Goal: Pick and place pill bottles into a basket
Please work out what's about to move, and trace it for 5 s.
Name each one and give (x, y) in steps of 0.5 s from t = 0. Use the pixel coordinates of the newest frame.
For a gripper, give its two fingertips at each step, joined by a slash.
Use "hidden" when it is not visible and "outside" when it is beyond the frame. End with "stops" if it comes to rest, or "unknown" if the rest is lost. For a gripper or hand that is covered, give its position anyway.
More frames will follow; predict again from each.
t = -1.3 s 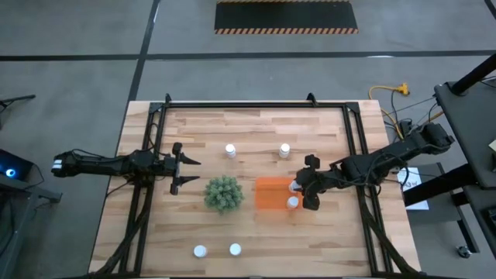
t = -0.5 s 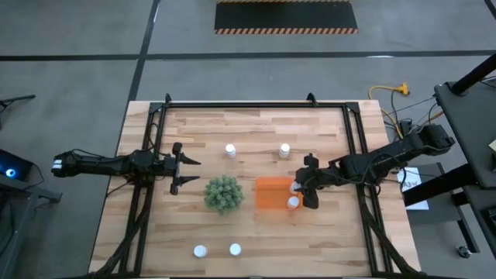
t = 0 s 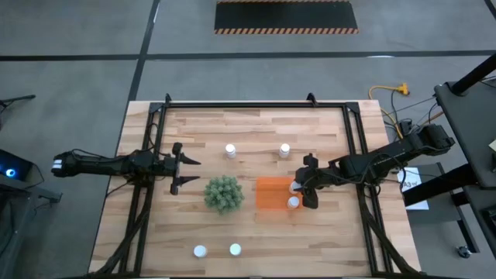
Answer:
robot's right gripper: (293, 190)/(293, 181) (293, 190)/(293, 181) (287, 189)/(288, 180) (278, 188)/(278, 178) (285, 171)/(284, 161) (304, 160)/(304, 151) (317, 167)/(316, 157) (329, 163)/(327, 153) (323, 168)/(321, 158) (315, 174)/(314, 165) (314, 176)/(313, 166)

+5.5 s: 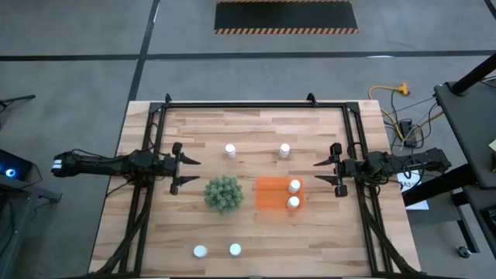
robot's left gripper: (201, 165)/(200, 177) (201, 164)/(201, 175) (201, 157)/(198, 166) (197, 172)/(189, 183) (214, 191)/(205, 204) (224, 214)/(214, 227) (212, 235)/(202, 249) (214, 248)/(203, 261) (224, 257)/(215, 271) (218, 256)/(215, 271) (208, 273)/outside

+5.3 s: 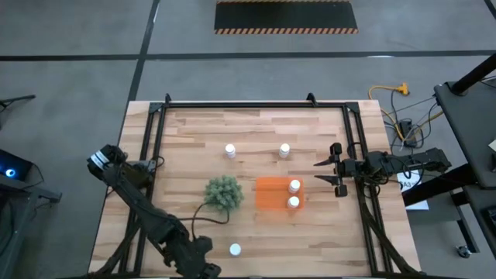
robot's left gripper: outside (185, 242)/(197, 245) (199, 255)/(210, 260) (190, 253)/(202, 257) (188, 253)/(202, 258) (191, 254)/(203, 260) (193, 255)/(204, 261) (188, 250)/(200, 257) (190, 246)/(201, 254) (193, 246)/(203, 254) (195, 248)/(205, 256)

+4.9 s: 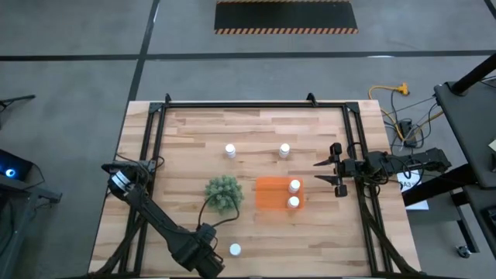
robot's left gripper: (195, 248)/(205, 256) (195, 246)/(205, 254) (199, 249)/(208, 257) (197, 250)/(207, 258) (200, 251)/(206, 256) (205, 247)/(210, 253) (210, 238)/(216, 244) (217, 226)/(222, 232) (234, 224)/(239, 230) (237, 212)/(241, 219) (256, 201)/(260, 208)

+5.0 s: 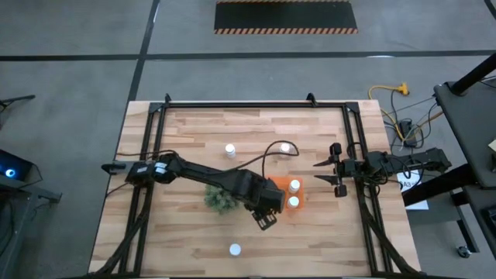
robot's left gripper: (256, 201)/(260, 208) (260, 191)/(264, 198) (259, 193)/(263, 200) (258, 194)/(262, 200) (258, 194)/(262, 201) (258, 198)/(261, 204) (257, 197)/(263, 207) (261, 188)/(268, 201) (267, 194)/(272, 209) (267, 216)/(271, 233) (256, 232)/(262, 249)

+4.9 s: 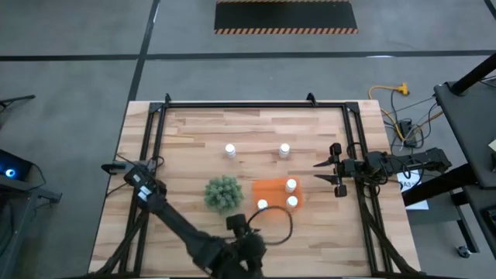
white pill bottle: hidden (235, 250) (235, 250) (235, 250) (235, 250) (235, 250) (235, 249) (237, 245) (248, 227) (260, 208) (269, 194)
robot's left gripper: (259, 229)/(265, 246) (241, 240)/(248, 255) (234, 241)/(243, 255) (234, 241)/(242, 255) (233, 241)/(242, 254) (232, 241)/(241, 254) (233, 241)/(241, 252) (238, 240)/(242, 247) (246, 223)/(250, 230) (265, 200)/(269, 207) (268, 187)/(272, 195)

